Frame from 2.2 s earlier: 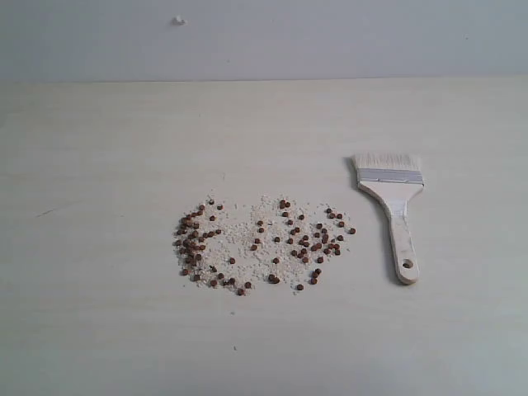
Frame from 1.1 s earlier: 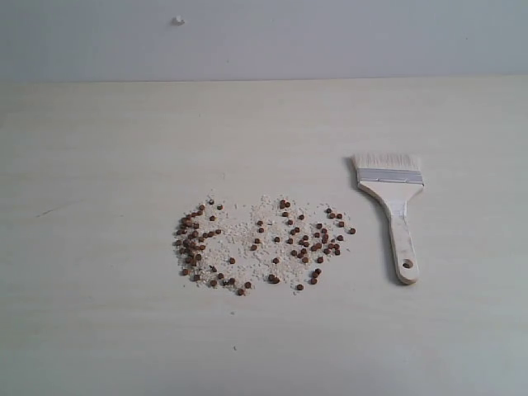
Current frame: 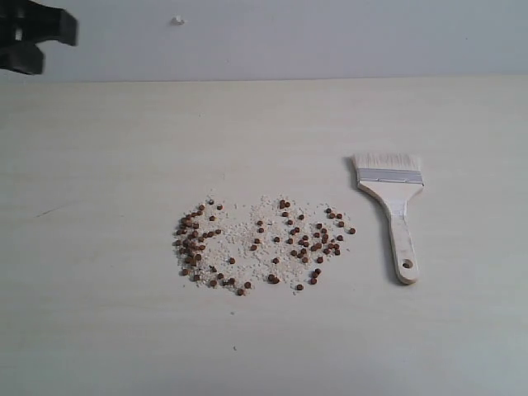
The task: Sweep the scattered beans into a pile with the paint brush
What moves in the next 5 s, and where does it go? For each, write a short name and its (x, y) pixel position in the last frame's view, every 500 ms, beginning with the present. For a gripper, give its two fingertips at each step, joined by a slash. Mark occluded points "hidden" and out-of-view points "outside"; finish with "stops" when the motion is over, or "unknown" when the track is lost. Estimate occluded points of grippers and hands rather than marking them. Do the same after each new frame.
white paint brush: (394, 206) (394, 206) (394, 206) (394, 206) (393, 206) (393, 206) (388, 206) (384, 204) (386, 204) (384, 203) (383, 199)
robot's left gripper: (41, 63)/(41, 63) (238, 128)/(254, 131) (325, 172)/(357, 175) (382, 199)/(416, 203) (389, 201)/(422, 205) (385, 213)/(417, 218) (365, 214)/(396, 221) (367, 210)/(396, 223) (374, 213)/(395, 223) (372, 214)/(393, 225) (367, 201)/(387, 213)

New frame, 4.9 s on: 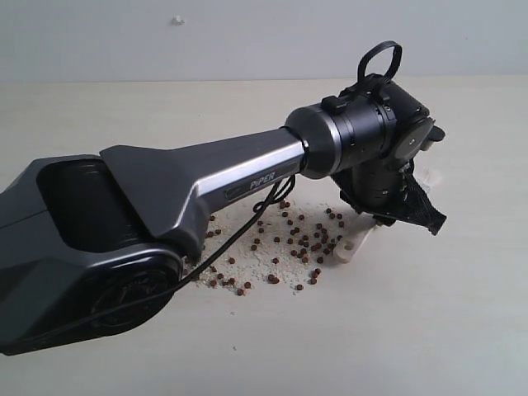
white paint brush: (383, 203) (386, 183) (388, 169) (386, 174) (385, 177) (384, 178) (385, 200) (412, 233) (408, 238) stops
robot's left gripper: (368, 207)/(388, 219) (374, 172)/(394, 184) (367, 157)/(386, 171) (369, 167)/(388, 181) (366, 170)/(385, 184) (365, 171)/(384, 185) (371, 195)/(391, 209) (390, 239)/(408, 253) (372, 237)/(405, 265) (372, 238)/(404, 268) (377, 243)/(404, 268)

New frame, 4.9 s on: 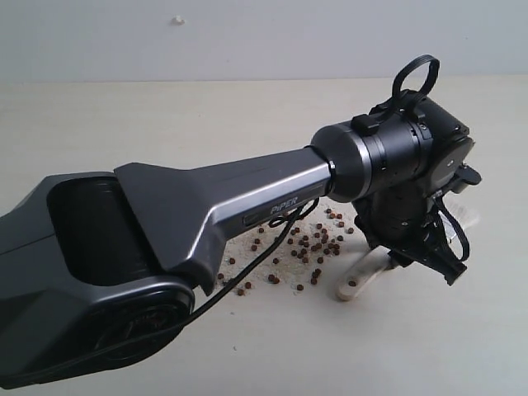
white paint brush: (408, 238) (408, 238) (405, 228) (383, 199) (350, 169) (350, 169) (346, 167) (342, 164) (346, 166) stops
robot's left gripper: (379, 246)/(401, 266) (372, 250)/(401, 279) (373, 255)/(393, 275) (373, 170)/(392, 191) (358, 119)/(379, 136) (357, 120)/(378, 137) (344, 114)/(364, 129) (344, 114)/(365, 129) (348, 116)/(369, 130) stops
robot's right gripper: outside outside outside outside outside outside (467, 144)/(512, 123) (398, 187)/(430, 164) (372, 195)/(400, 170) (346, 196)/(377, 165) (327, 167)/(364, 141)

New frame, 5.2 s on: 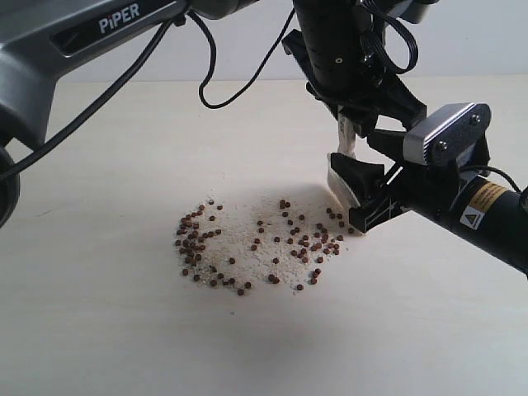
white paint brush: (346, 167) (342, 173) (340, 177) (368, 151) (403, 118) (418, 105) (420, 105) (414, 107) (411, 108) (404, 107) (401, 100)
robot's left gripper: (349, 116)/(370, 130) (352, 118)/(374, 132) (349, 116)/(377, 134) (360, 26)/(411, 53) outside outside outside outside outside outside outside
robot's right gripper: (330, 157)/(365, 135) (335, 146)/(345, 140) (337, 145)/(345, 141) (350, 118)/(357, 114) (398, 73)/(406, 70) (430, 60)/(440, 58) (428, 62)/(437, 60) (423, 64)/(432, 62) (421, 65)/(430, 63) (410, 67)/(419, 63) (399, 78)/(408, 73)

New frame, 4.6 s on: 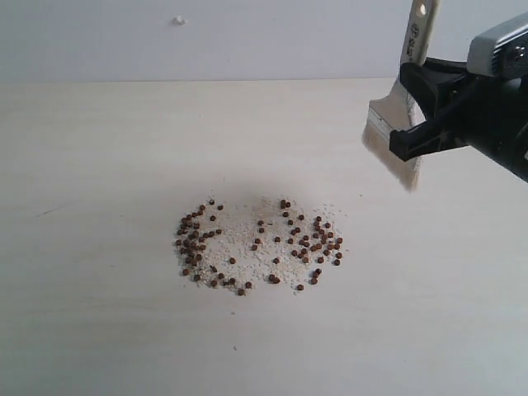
white paint brush: (402, 107) (401, 98) (453, 42) (411, 141) (337, 179) (279, 174) (346, 172) (350, 202) (298, 191) (310, 155) (308, 186)
brown beans and white grains: (258, 246) (258, 246) (258, 246) (258, 246) (251, 247) (244, 248) (243, 248) (241, 248) (235, 248) (231, 248) (230, 248)
robot's right gripper: (403, 70)/(412, 66) (400, 70)/(409, 64) outside (382, 110)/(394, 104) (310, 169)/(319, 165) (249, 150)/(258, 147) (354, 108)/(365, 104) (330, 175)/(340, 173) (294, 161)/(304, 161) (295, 88)/(306, 86) (318, 171)/(329, 168)

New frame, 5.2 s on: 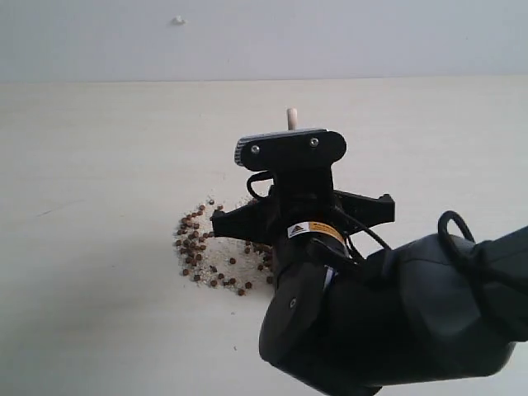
white paint brush: (292, 216) (278, 177) (158, 142) (152, 202) (172, 212) (210, 202) (197, 180) (184, 172) (204, 170) (203, 149) (183, 116)
robot's right gripper: (289, 183)/(298, 182) (283, 142)/(294, 142) (154, 100)/(166, 100) (162, 168)/(172, 169) (184, 175)/(194, 176) (218, 165)/(228, 165) (204, 144)/(214, 144) (189, 135)/(199, 137) (200, 134)/(208, 137) (245, 136)/(254, 138) (175, 79)/(186, 79)

